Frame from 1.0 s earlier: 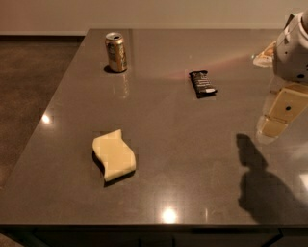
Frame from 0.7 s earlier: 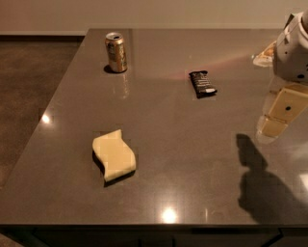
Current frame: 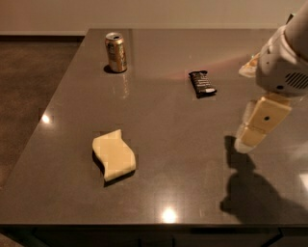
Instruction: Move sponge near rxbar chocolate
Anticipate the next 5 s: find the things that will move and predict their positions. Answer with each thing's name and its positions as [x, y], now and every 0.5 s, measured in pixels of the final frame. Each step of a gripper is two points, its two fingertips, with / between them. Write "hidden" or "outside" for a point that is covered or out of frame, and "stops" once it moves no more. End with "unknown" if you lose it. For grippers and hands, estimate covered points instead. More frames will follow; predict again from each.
yellow sponge: [114, 155] [114, 155] [114, 155] [114, 155] [114, 155] [116, 154] [125, 147] [151, 129] [176, 112] [192, 102] [205, 95]
robot gripper: [241, 148]/[241, 72] [200, 170]/[206, 95] [157, 182]/[167, 109] [136, 191]/[146, 117] [115, 199]/[125, 124] [113, 182]/[121, 134] [121, 168]/[130, 136] [147, 146]/[157, 119] [170, 127]/[182, 104] [186, 115]/[199, 94] [198, 107]/[211, 88]

